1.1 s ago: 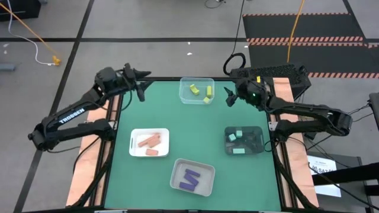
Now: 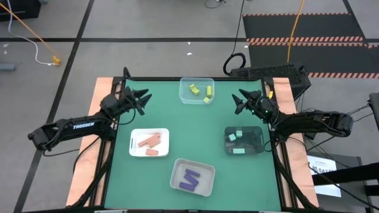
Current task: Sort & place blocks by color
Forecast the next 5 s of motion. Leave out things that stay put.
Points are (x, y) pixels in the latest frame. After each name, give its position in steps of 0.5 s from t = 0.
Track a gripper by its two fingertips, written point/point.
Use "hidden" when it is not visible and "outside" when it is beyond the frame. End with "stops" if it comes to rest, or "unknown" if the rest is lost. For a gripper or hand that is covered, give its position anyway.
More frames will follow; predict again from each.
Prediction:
robot's left gripper: (149, 90)/(152, 95) (149, 90)/(152, 95) (149, 90)/(152, 94) (138, 85)/(140, 91) (126, 84)/(128, 91) (118, 82)/(121, 88) (113, 77)/(118, 83) stops
robot's right gripper: (233, 96)/(239, 91) (233, 96)/(239, 91) (233, 95)/(240, 91) (238, 93)/(244, 88) (240, 98)/(246, 93) (253, 88)/(259, 84) (268, 78)/(276, 78) (275, 77)/(283, 78) stops

